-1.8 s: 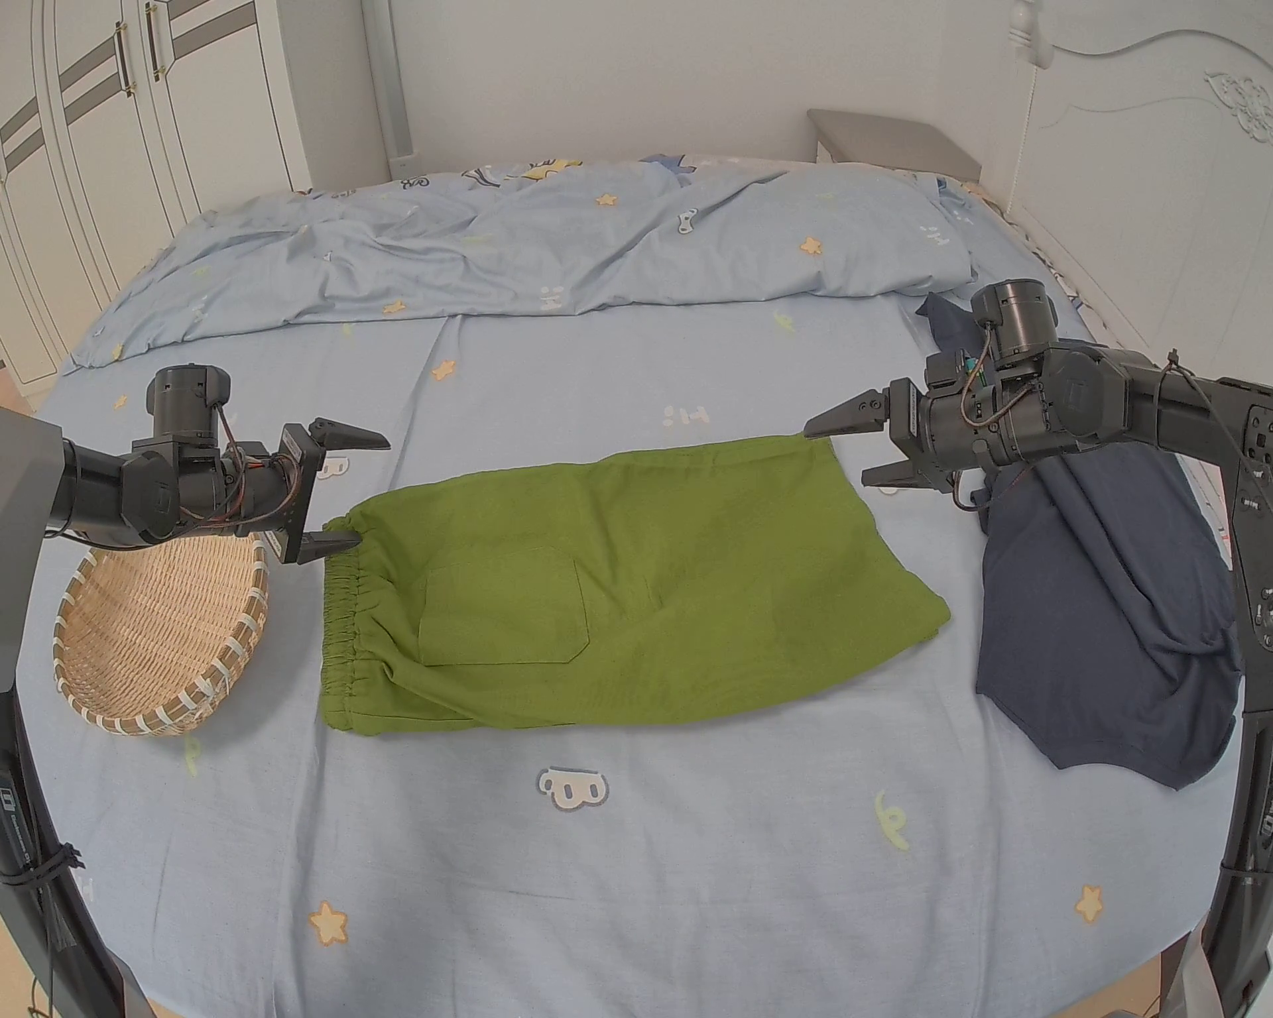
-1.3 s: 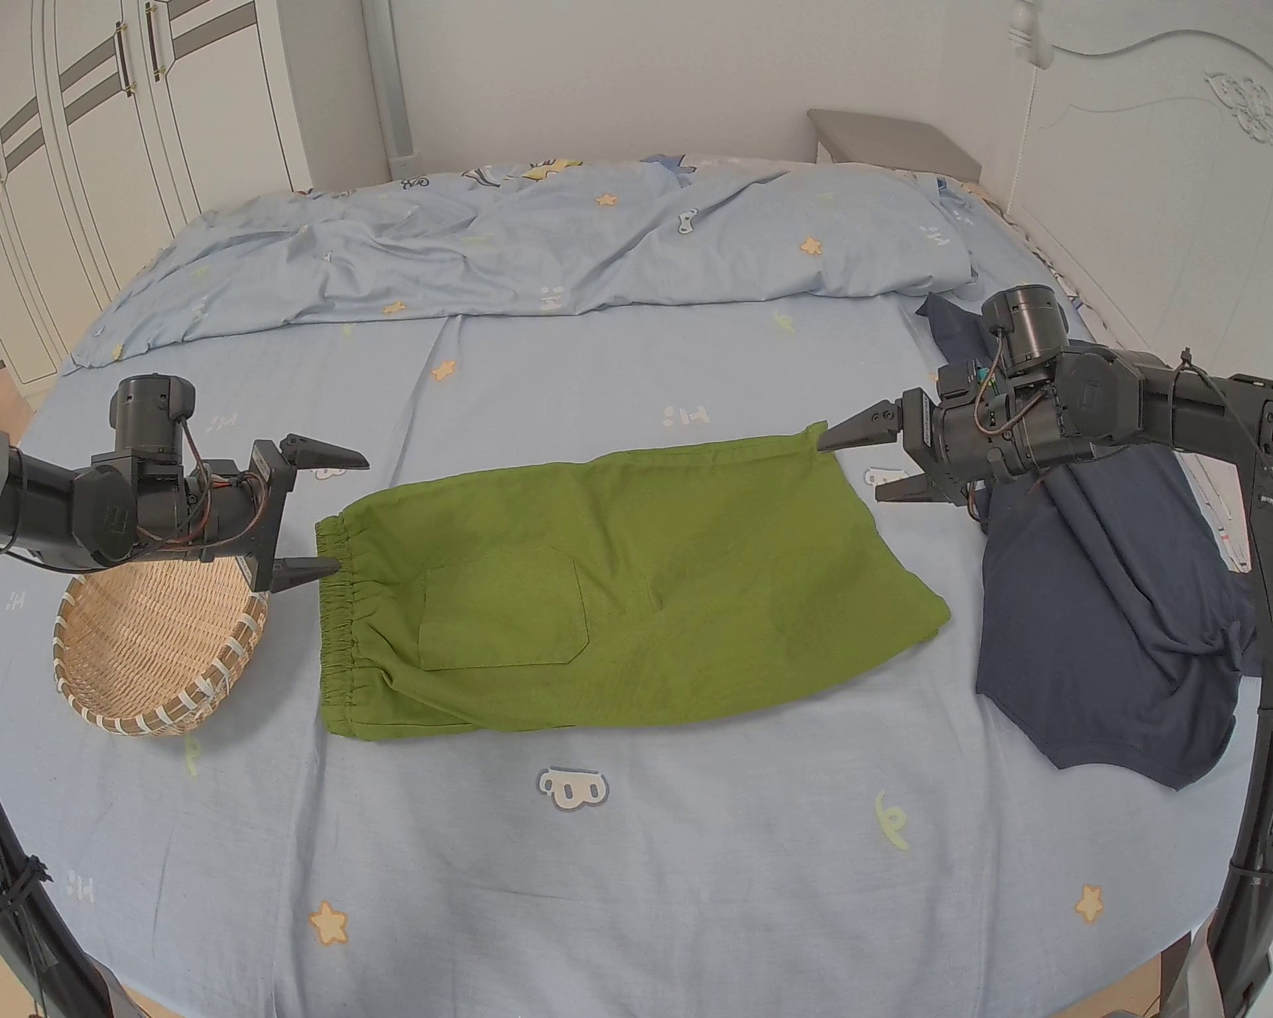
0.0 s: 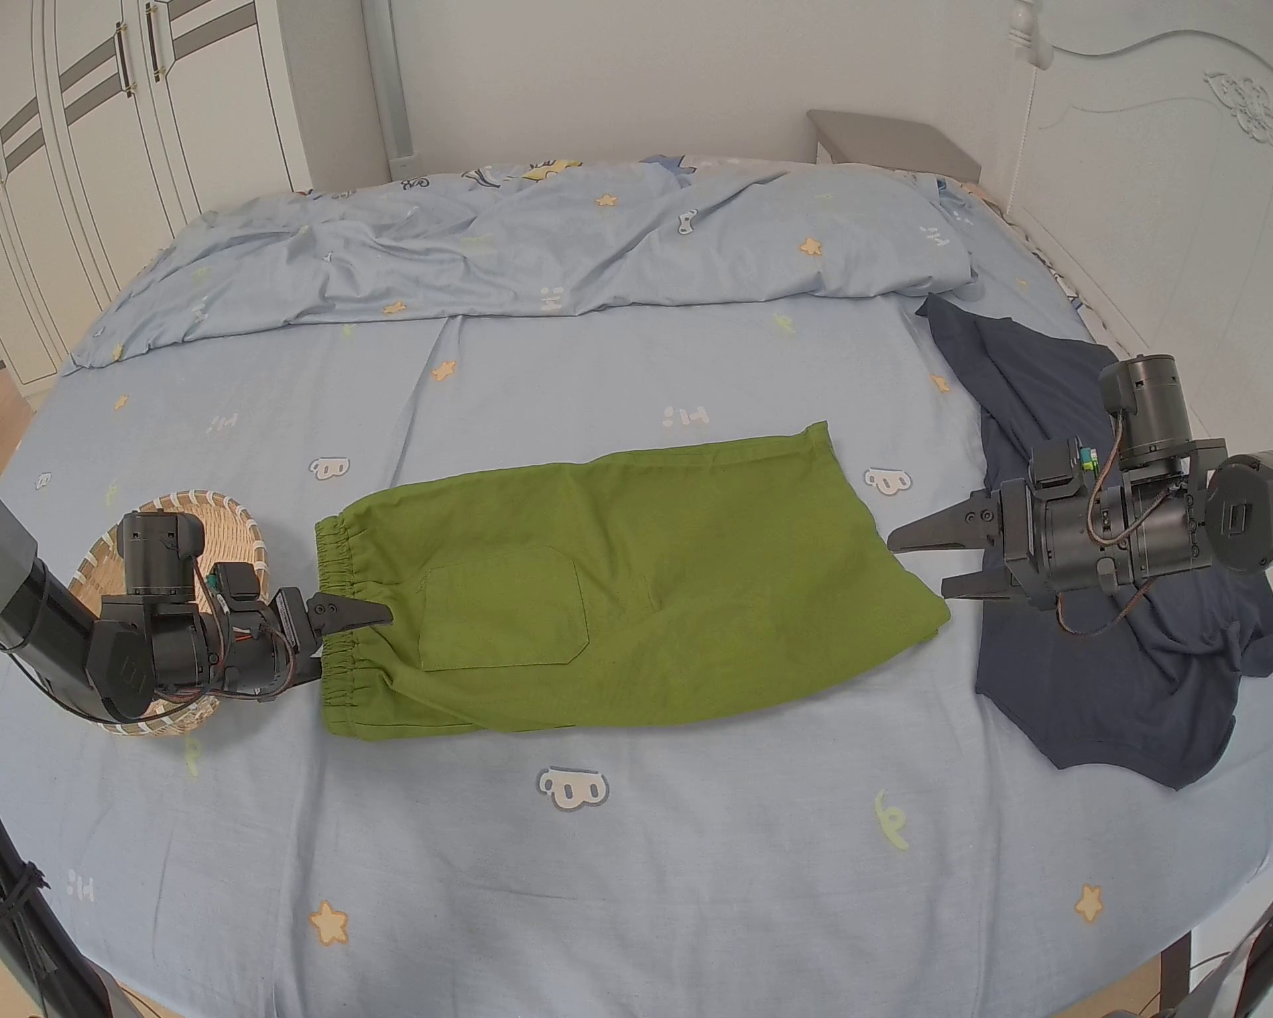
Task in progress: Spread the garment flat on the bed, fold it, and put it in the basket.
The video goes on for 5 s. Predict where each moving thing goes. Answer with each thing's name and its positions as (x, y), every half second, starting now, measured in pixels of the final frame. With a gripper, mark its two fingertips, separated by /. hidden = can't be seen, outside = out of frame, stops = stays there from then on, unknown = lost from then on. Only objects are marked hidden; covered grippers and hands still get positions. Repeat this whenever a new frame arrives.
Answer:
green shorts: (625, 591) (625, 591) (625, 591) (618, 593) (611, 596) (591, 591) (591, 591) (591, 591) (592, 617) (593, 682) (593, 751)
robot's left gripper: (335, 656)/(381, 610) (329, 664)/(381, 625) (360, 664)/(406, 618) (383, 645)/(393, 631) (364, 650)/(370, 640) (338, 617)/(344, 607) (340, 617)/(345, 607) (338, 614)/(344, 604) (338, 614)/(343, 604) (334, 661)/(340, 653) (298, 766)/(305, 761)
robot's right gripper: (886, 546)/(937, 587) (883, 548)/(935, 589) (883, 548)/(935, 589) (881, 550)/(933, 590) (883, 550)/(935, 591) (879, 589)/(932, 628) (854, 590)/(898, 637) (840, 586)/(873, 641) (869, 621)/(873, 627) (894, 674)/(899, 680) (919, 838)/(923, 841)

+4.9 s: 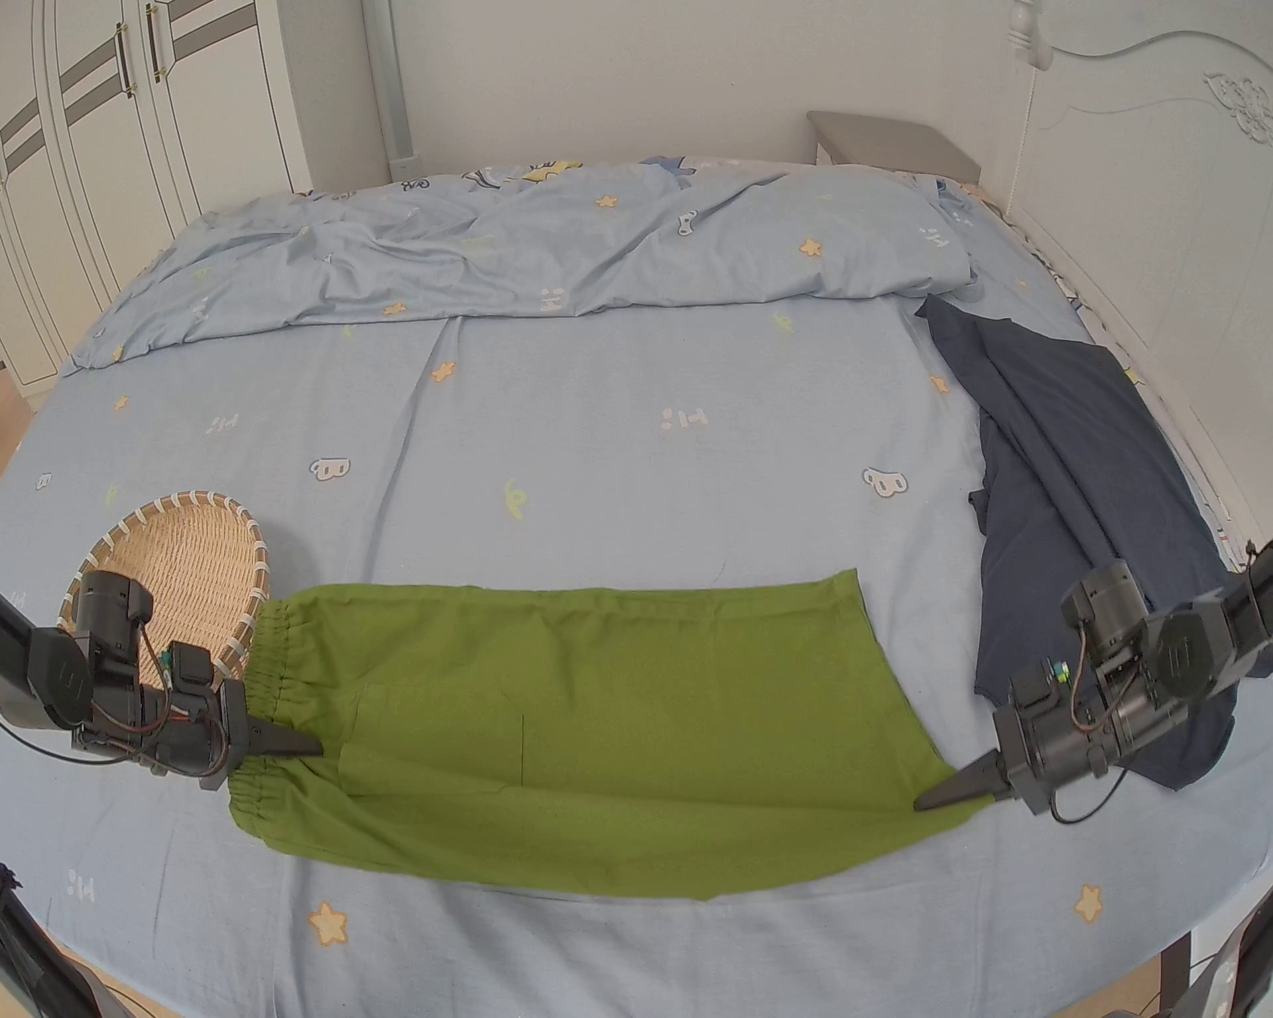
green shorts: (595, 734) (589, 805) (586, 820) (560, 810) (496, 794) (491, 798) (517, 792) (576, 800) (625, 816) (638, 829) (640, 835)
robot's left gripper: (304, 744)/(310, 738) (291, 814)/(298, 809) (288, 818)/(295, 814) (267, 762)/(275, 759) (185, 721)/(193, 717) (209, 718)/(219, 716) (310, 718)/(323, 720) (479, 732)/(499, 735) (610, 770)/(632, 771) (678, 796)/(741, 796) (633, 787)/(767, 766)
robot's right gripper: (916, 803)/(921, 806) (926, 900)/(931, 901) (923, 865)/(959, 872) (946, 673)/(992, 697) (937, 666)/(986, 687) (934, 667)/(984, 688) (934, 668)/(984, 688) (935, 670)/(985, 691) (933, 674)/(986, 693) (929, 678)/(982, 697) (923, 686)/(976, 703)

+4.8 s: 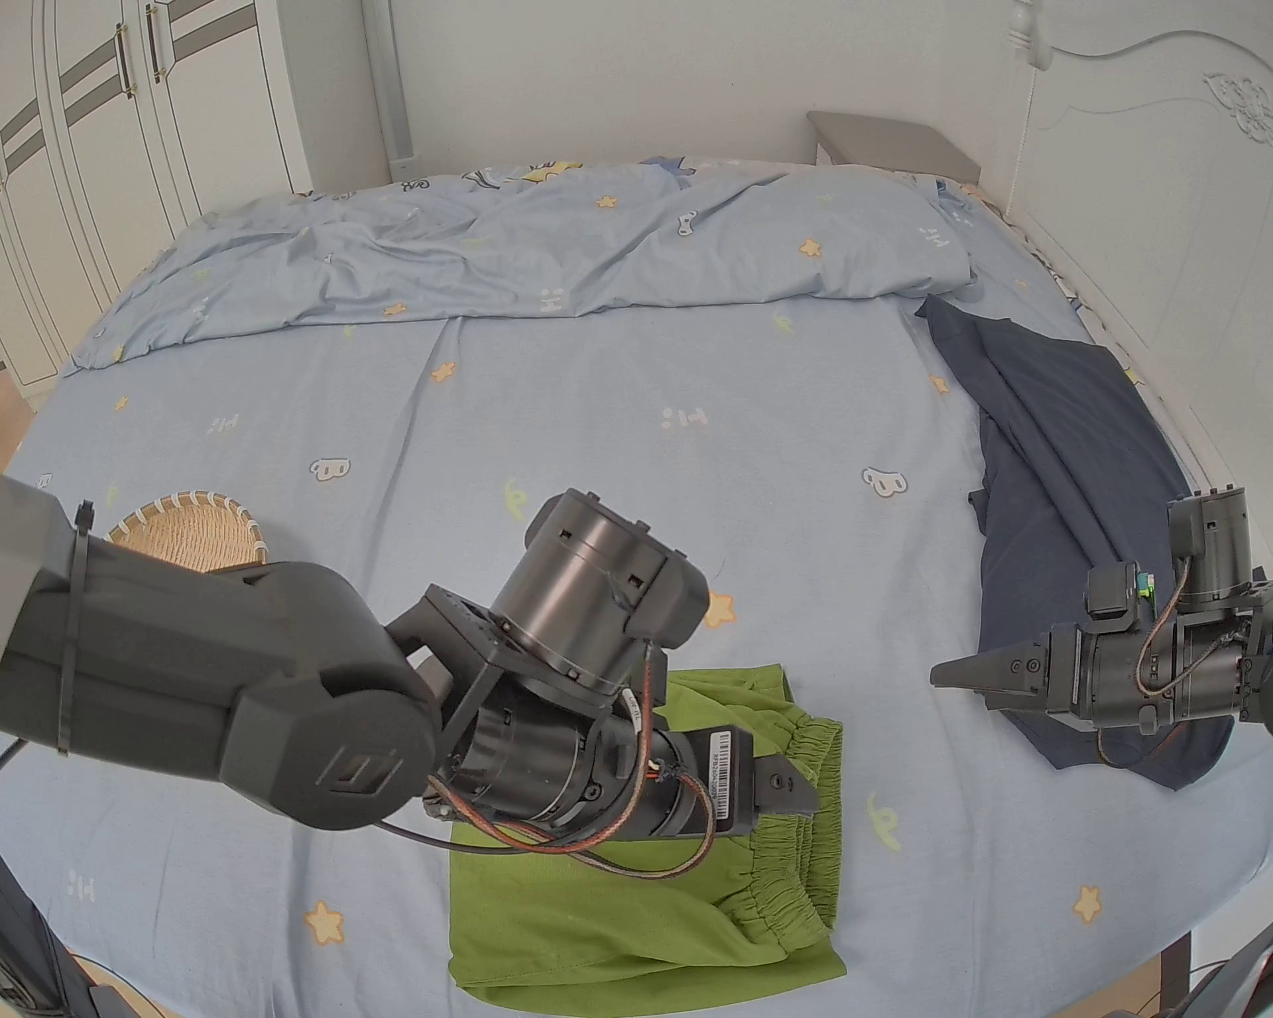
green shorts: (640, 835) (640, 835) (640, 835) (642, 834) (647, 832) (603, 793) (557, 775) (517, 773) (538, 790) (541, 790) (462, 693)
robot's left gripper: (668, 805)/(806, 793) (507, 770)/(615, 735) (412, 800)/(465, 777) (490, 842)/(551, 831) (549, 861)/(611, 843) (533, 799)/(539, 795) (491, 776)/(497, 771) (454, 764)/(461, 760) (467, 779)/(474, 776) (509, 794)/(517, 794) (430, 689)/(439, 692)
robot's right gripper: (928, 679)/(981, 698) (896, 709)/(952, 717) (894, 694)/(947, 704) (904, 683)/(956, 694) (905, 681)/(956, 693) (902, 681)/(954, 693) (902, 679)/(954, 692) (903, 677)/(954, 691) (903, 678)/(954, 692) (908, 669)/(962, 683) (910, 669)/(963, 683)

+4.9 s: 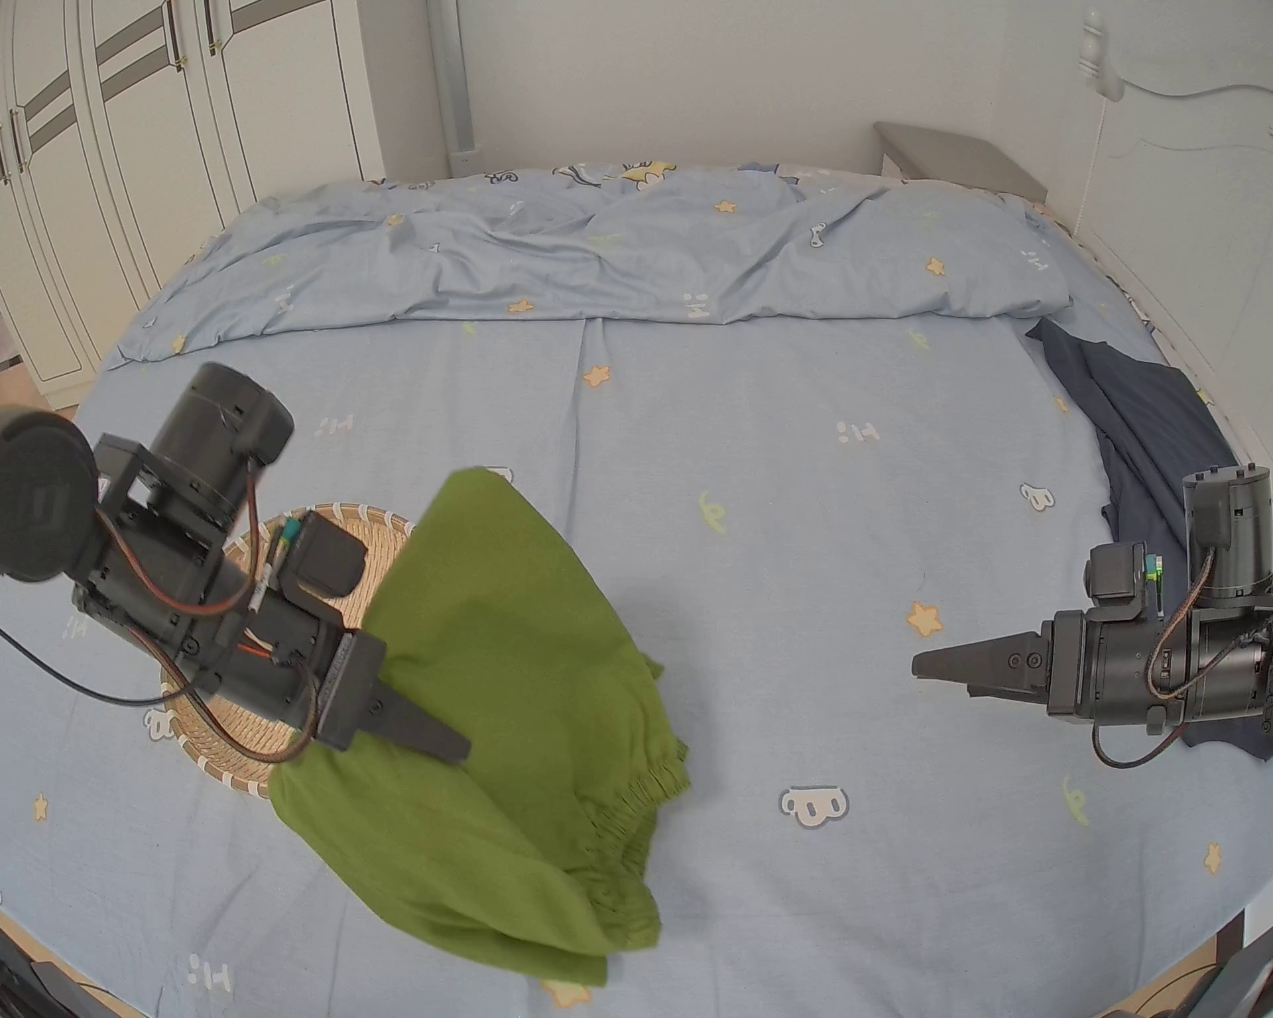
green shorts: (487, 738) (370, 565) (310, 559) (314, 642) stops
robot's left gripper: (456, 735)/(464, 738) (317, 498)/(325, 498) (266, 497)/(273, 494) (252, 663)/(258, 659) (271, 678)/(292, 662) (190, 685)/(260, 640) (90, 659)/(163, 621) (48, 767)/(104, 781) (53, 837)/(133, 893) (61, 852)/(154, 909) (63, 855)/(152, 908)
robot's right gripper: (910, 669)/(964, 682) (907, 671)/(961, 685) (909, 668)/(963, 682) (906, 676)/(959, 688) (904, 678)/(958, 689) (904, 676)/(958, 688) (959, 707)/(1005, 695) (1130, 869)/(1156, 790) (1159, 953)/(1201, 858) (1160, 924)/(1212, 850) (1233, 816)/outside

